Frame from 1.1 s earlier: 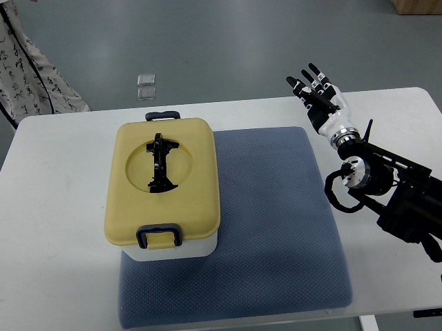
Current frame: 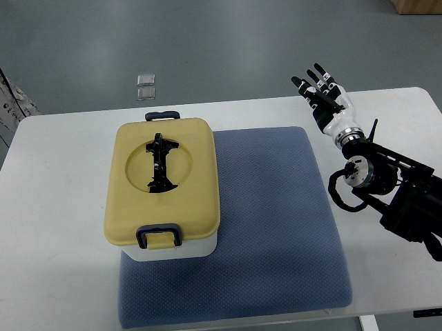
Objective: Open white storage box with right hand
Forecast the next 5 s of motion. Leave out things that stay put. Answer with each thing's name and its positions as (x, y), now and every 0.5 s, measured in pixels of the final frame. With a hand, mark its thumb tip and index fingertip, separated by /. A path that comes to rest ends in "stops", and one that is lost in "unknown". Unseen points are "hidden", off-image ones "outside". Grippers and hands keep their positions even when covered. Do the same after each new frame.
yellow box lid with black handle: (163, 178) (163, 178) (163, 178) (163, 178) (163, 178) (163, 178) (163, 178) (163, 178) (163, 177) (162, 163) (176, 138)
white and black robot hand: (294, 79)/(316, 66) (280, 75)/(300, 48) (267, 71)/(285, 30) (230, 107)/(209, 78) (193, 143)/(134, 126) (189, 162)/(118, 157) (182, 174)/(132, 179) (171, 165)/(143, 173) (170, 162)/(152, 170) (169, 144)/(150, 151) (186, 115)/(163, 120)

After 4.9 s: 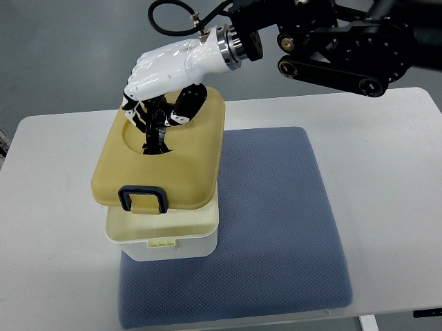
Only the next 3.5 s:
yellow box lid with black handle: (160, 146) (241, 107) (281, 121) (284, 149) (275, 178) stops
white and black robot hand: (168, 123)/(144, 130) (256, 83)/(234, 81) (298, 99)/(278, 95) (299, 132)/(280, 128) (288, 166)/(269, 162) (289, 177)/(249, 142) (278, 95)/(271, 38) (296, 76)/(308, 43)

